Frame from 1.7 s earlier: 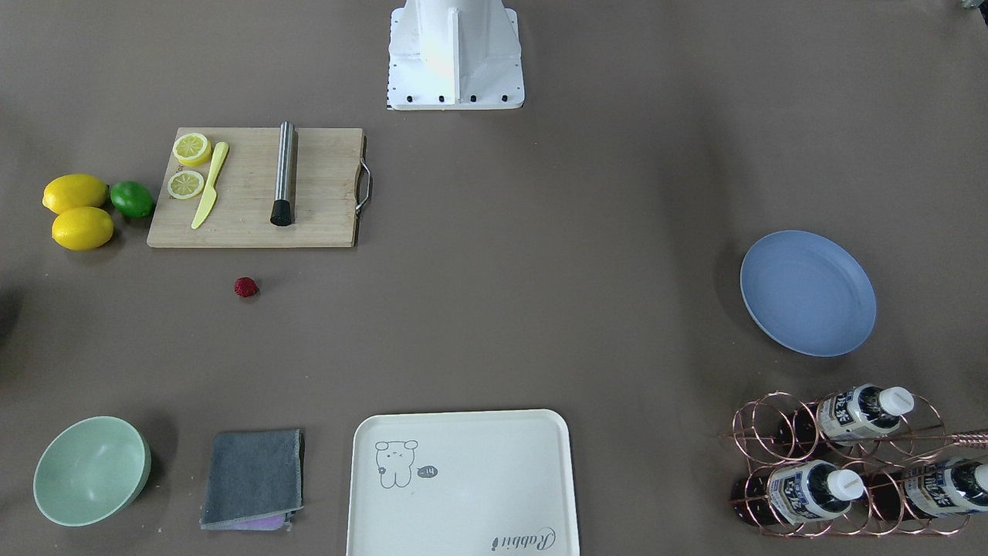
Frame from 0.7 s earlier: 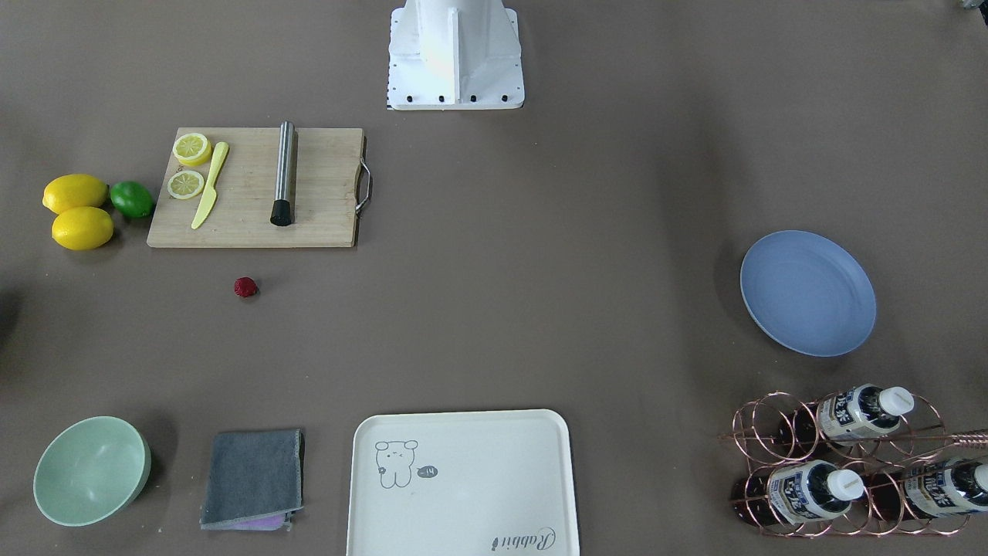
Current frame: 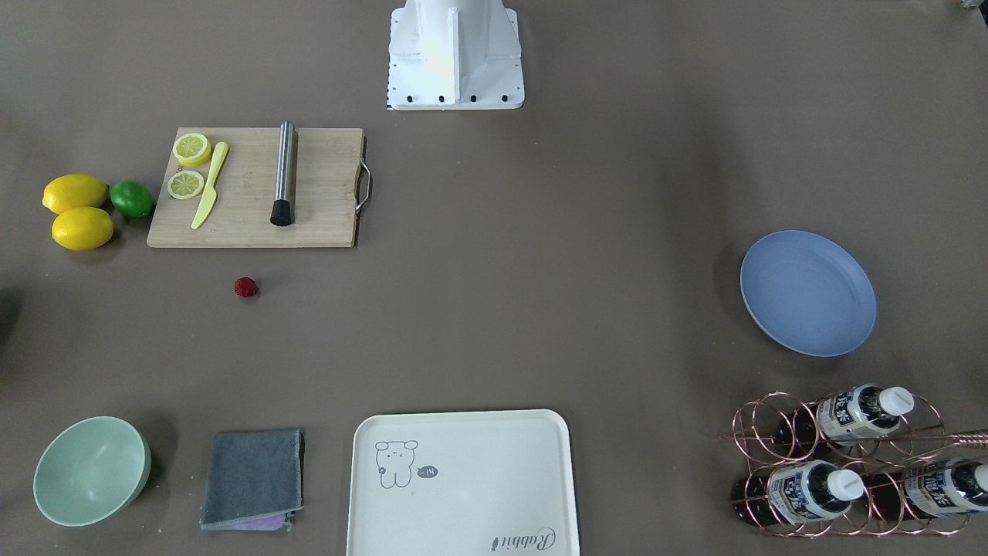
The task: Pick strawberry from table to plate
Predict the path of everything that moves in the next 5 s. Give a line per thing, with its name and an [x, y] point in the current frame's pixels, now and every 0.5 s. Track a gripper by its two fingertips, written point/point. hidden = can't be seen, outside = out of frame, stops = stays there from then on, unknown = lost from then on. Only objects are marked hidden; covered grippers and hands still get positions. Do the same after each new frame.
blue plate: [807, 293] [807, 293] [807, 293] [807, 293] [807, 293] [807, 293] [805, 293] [794, 293] [748, 287] [688, 279] [596, 273]
robot's left gripper: outside outside outside outside/[983, 254] [960, 298]/[907, 288] [923, 311]/[871, 301] [892, 309]/[847, 299] [859, 305]/[848, 302] [834, 297]/[832, 297] [750, 276]/[749, 276] [611, 273]/[610, 273]
robot's right gripper: outside outside outside outside outside [34, 255]/outside [50, 257]/outside [50, 257]/outside [50, 257]/outside [57, 259]/outside [83, 274]/[11, 289]

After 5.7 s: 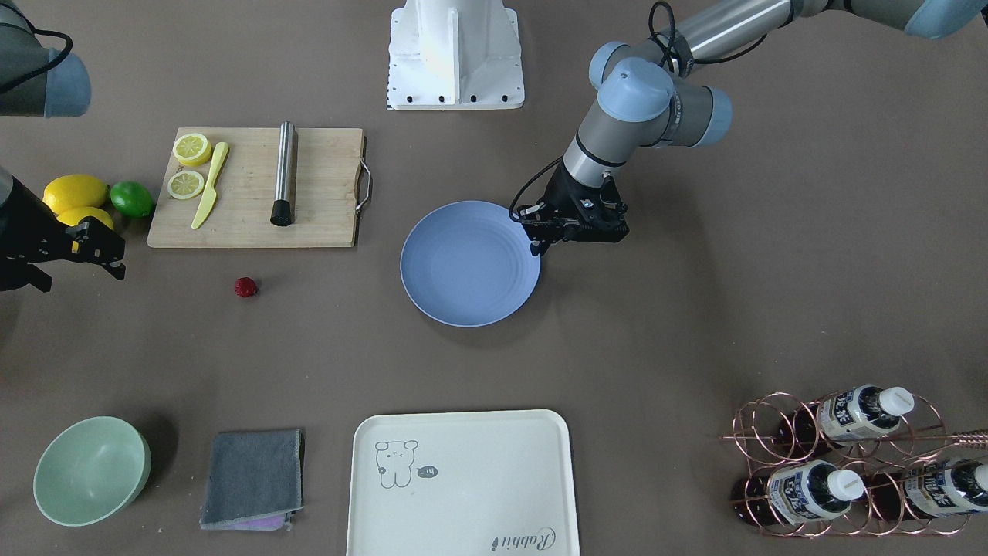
red strawberry: [245, 287] [245, 287] [245, 287] [245, 287] [245, 287] [246, 287] [275, 272] [332, 266] [393, 261] [447, 257] [456, 258]
robot's left gripper: [536, 252]/[533, 252] [556, 253]/[529, 252] [583, 249]/[535, 246] [586, 250]/[538, 247] [586, 249]/[538, 246] [588, 251]/[539, 248] [592, 253]/[543, 250] [658, 264]/[608, 259] [843, 269]/[788, 260] outside/[979, 234] outside
robot's right gripper: [120, 275]/[51, 286] [159, 279]/[92, 291] [213, 284]/[150, 291] [247, 290]/[192, 295] [265, 292]/[215, 295] [265, 294]/[233, 295] [288, 279]/[267, 279] [368, 263]/[348, 262] [443, 263]/[423, 261] [461, 267]/[441, 265] [474, 274]/[456, 273]

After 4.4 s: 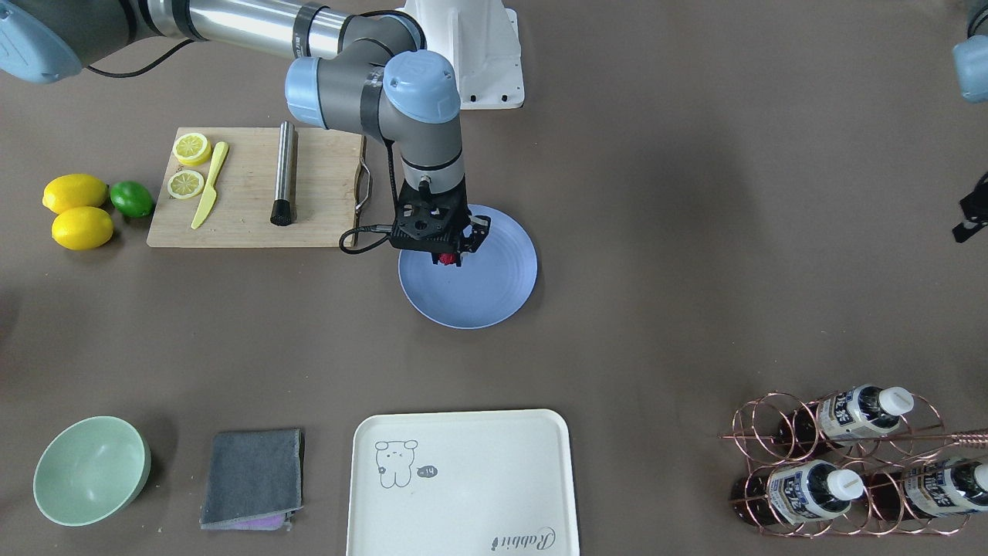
red strawberry: [446, 256] [455, 258] [463, 260] hidden hidden [468, 261] stops
robot's left gripper: outside/[960, 238] outside outside outside outside outside outside outside stops
robot's right gripper: [458, 266]/[439, 264] [473, 274]/[454, 272] [477, 272]/[459, 271] [487, 269]/[453, 267] [480, 286]/[424, 283] [346, 320]/[280, 321] [114, 314]/[34, 322] outside outside outside outside

